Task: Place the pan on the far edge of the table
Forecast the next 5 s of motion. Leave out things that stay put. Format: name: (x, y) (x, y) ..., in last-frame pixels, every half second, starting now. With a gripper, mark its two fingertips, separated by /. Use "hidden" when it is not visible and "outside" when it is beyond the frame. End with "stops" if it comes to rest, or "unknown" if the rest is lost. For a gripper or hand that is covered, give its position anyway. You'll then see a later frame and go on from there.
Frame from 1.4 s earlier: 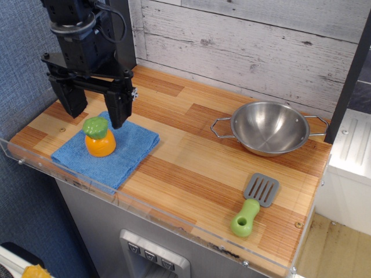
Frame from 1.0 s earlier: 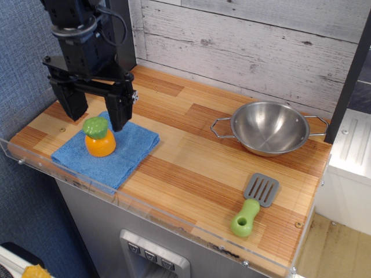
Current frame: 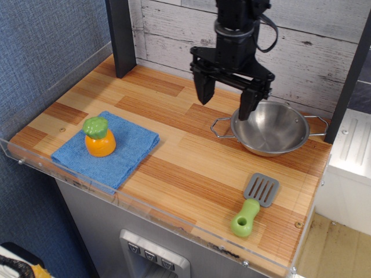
silver metal pan: (270, 128) (270, 128) (267, 125) (269, 123) (273, 126) (271, 118) (230, 96) (179, 72) (148, 68) (143, 87) (141, 93)
black robot gripper: (204, 104)/(243, 120) (211, 100)/(248, 115) (216, 116)/(251, 131) (226, 116)/(242, 125) (234, 117)/(244, 122) (233, 104)/(243, 108) (194, 83)/(202, 87) (145, 62)/(153, 66) (116, 60)/(124, 64) (111, 79)/(118, 83) (106, 88)/(120, 93)

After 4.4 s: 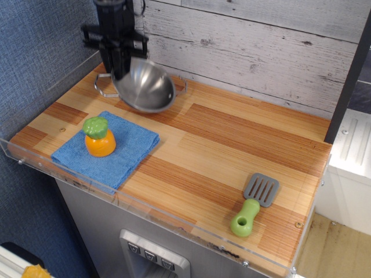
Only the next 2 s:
silver metal pan: (144, 85) (142, 93) (139, 95) stops
black robot gripper: (111, 76)/(119, 80) (107, 88)/(118, 93) (101, 87)/(127, 92) (107, 75)/(142, 80) (119, 54)/(160, 61)

